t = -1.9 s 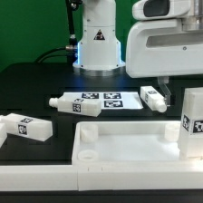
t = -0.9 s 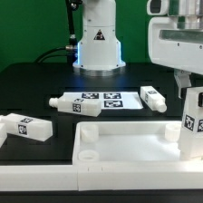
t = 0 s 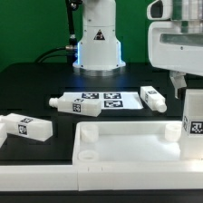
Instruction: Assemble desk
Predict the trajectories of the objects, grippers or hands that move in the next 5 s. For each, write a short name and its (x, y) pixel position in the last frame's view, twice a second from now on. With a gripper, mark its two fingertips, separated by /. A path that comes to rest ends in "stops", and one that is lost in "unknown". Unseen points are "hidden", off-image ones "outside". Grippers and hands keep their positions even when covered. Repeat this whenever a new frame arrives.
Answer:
white desk leg with tags: (195, 127) (195, 127) (194, 127) (193, 127) (195, 127) (195, 128) (194, 128) (194, 128) (191, 128) (188, 127) (187, 127)
white desk top with sockets: (138, 147) (138, 147) (138, 147) (138, 147) (138, 147) (138, 147) (138, 147) (138, 147) (136, 147) (134, 146) (132, 141)
gripper: (187, 99)/outside (178, 102)/outside (184, 106)/outside (191, 103)/outside (198, 104)/outside (198, 103)/outside (179, 106)/outside (181, 106)/outside (190, 104)/outside (185, 104)/(197, 109) (195, 105)/(195, 110)

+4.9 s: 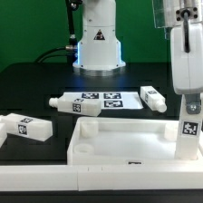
white desk leg with tags: (189, 128) (180, 127) (176, 126) stops
white desk top with sockets: (134, 144) (125, 131) (125, 140) (125, 142) stops
gripper: (194, 105)/(195, 110) (198, 104)/(193, 112) (201, 94)/(200, 104) outside outside (197, 69)/outside (190, 69)/outside (183, 74)/outside (173, 83)/outside (168, 85)/(201, 82) (160, 88)/(189, 84)

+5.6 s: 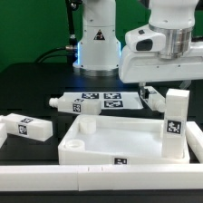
white desk leg with tags: (153, 99) (153, 99) (156, 98) (164, 96) (165, 96) (163, 97) (167, 99) (163, 101) (157, 103) (154, 104) (154, 107)
gripper: (149, 97)/(177, 96) (145, 99)/(172, 98) (146, 100)/(168, 100) (160, 98)/(171, 97) (165, 97)/(175, 94) (167, 98)/(170, 94) (171, 99)/(168, 95) (174, 100)/(167, 96) (168, 101)/(157, 98) (163, 102)/(151, 100) (169, 101)/(146, 97)

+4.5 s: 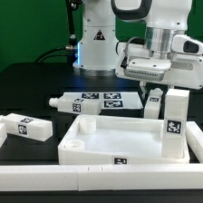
gripper: (163, 102)/(151, 100) (169, 101)/(146, 97) (175, 95)/(155, 87) (168, 95)/(157, 88) (154, 92)/(169, 88) (148, 92)/(172, 91) (144, 96)/(174, 98) (138, 93)/(168, 95) (133, 92)/(163, 96) (142, 95)/(171, 101) (142, 100)/(171, 102)

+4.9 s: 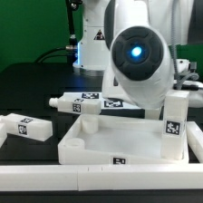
white desk leg with tags: (154, 107) (154, 107) (154, 107) (153, 103) (145, 81) (140, 78) (115, 79) (90, 80) (83, 85) (80, 91) (65, 103)
gripper: (141, 100)/(170, 103) (141, 101)/(170, 103) (143, 105)/(168, 106) (149, 105)/(161, 106) (136, 75)/(150, 74) (129, 71)/(145, 69) (115, 63)/(131, 60) (78, 67)/(97, 66) (55, 75)/(74, 76) (72, 81)/(90, 80) (57, 91)/(74, 91)

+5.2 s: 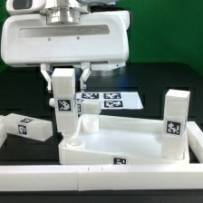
white desk leg with tags: (175, 127) (174, 127) (171, 124) (169, 122) (170, 122) (176, 122) (181, 122) (185, 116) stops
white desk top with sockets: (126, 142) (126, 141) (122, 140) (120, 140) (121, 140) (126, 140) (130, 140) stops
white desk leg with tags: (65, 104) (72, 109) (70, 114) (70, 115) (71, 115) (73, 115) (75, 115) (90, 123) (90, 125) stops
gripper: (57, 93)/(74, 92) (64, 96)/(81, 96) (62, 103)/(79, 103) (59, 104)/(87, 104) (59, 93)/(100, 87) (47, 103)/(89, 97) (61, 101)/(78, 100) (77, 103)/(86, 106) (79, 105)/(82, 108) (69, 101)/(98, 102) (70, 103)/(114, 98)

